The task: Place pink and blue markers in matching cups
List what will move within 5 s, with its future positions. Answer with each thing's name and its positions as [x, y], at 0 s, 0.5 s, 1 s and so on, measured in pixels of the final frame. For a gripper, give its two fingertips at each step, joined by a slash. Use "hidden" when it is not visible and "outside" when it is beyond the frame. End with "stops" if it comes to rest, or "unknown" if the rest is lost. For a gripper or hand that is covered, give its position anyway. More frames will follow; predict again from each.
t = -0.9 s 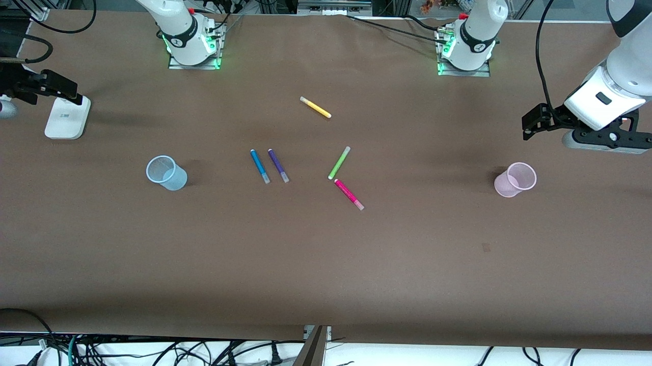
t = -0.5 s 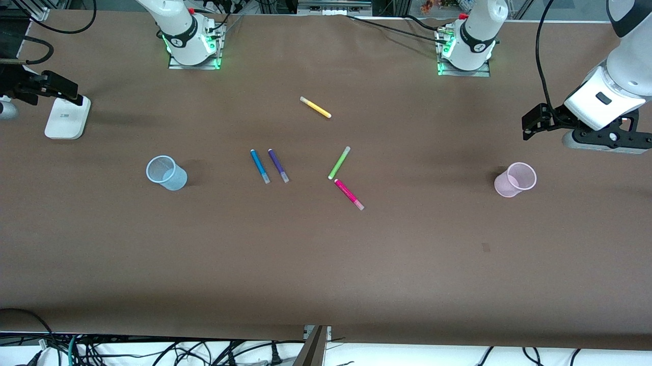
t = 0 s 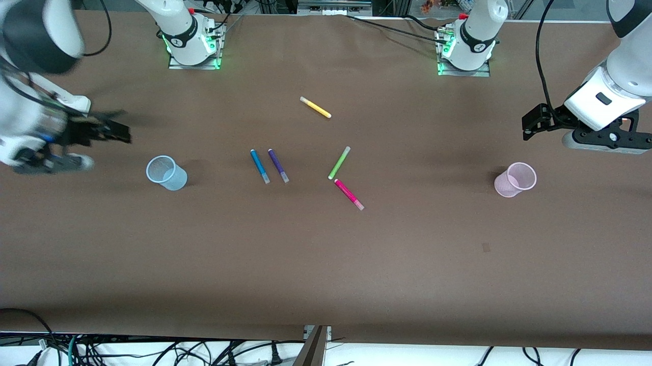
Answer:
blue marker: [260, 167] [260, 167] [260, 167] [260, 167] hidden hidden hidden hidden [169, 174] stops
robot's left gripper: [526, 136]/[567, 140] [511, 145]/[549, 149] [463, 179]/[493, 173] [389, 200]/[414, 186] [352, 211]/[371, 194] [350, 210]/[365, 197] [352, 203]/[355, 200] [394, 201]/[399, 198] [470, 208]/[476, 206] [528, 213]/[535, 214] [521, 203]/[528, 205]
robot's right gripper: [89, 142]/[127, 139] [174, 178]/[205, 170] [226, 184]/[252, 173] [243, 185]/[268, 175] [252, 185]/[272, 177] [259, 184]/[263, 182] [223, 197]/[227, 194] [185, 182]/[188, 177] [174, 175]/[174, 169] [171, 167]/[171, 162] [172, 166]/[171, 161]

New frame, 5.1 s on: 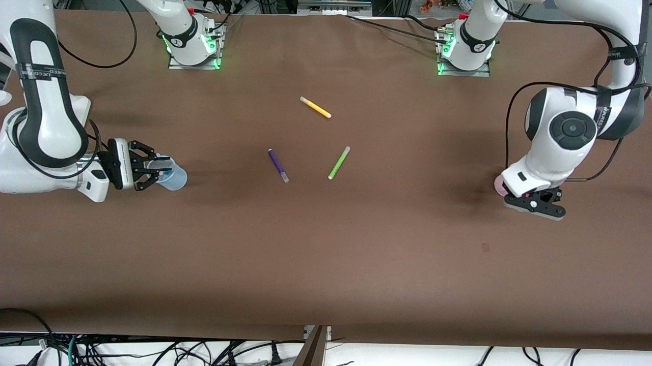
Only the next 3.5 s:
robot's left gripper: [519, 200]/[526, 202] [511, 189]/[517, 191] [512, 189]/[517, 192] [514, 191]/[518, 194] [521, 181]/[531, 191] [528, 187]/[549, 206] [529, 198]/[553, 212] [533, 165]/[569, 171]
robot's right gripper: [170, 168]/[169, 160] [140, 186]/[147, 158] [113, 177]/[140, 162] [100, 150]/[136, 149] [42, 109]/[83, 111] [37, 96]/[78, 99] stops

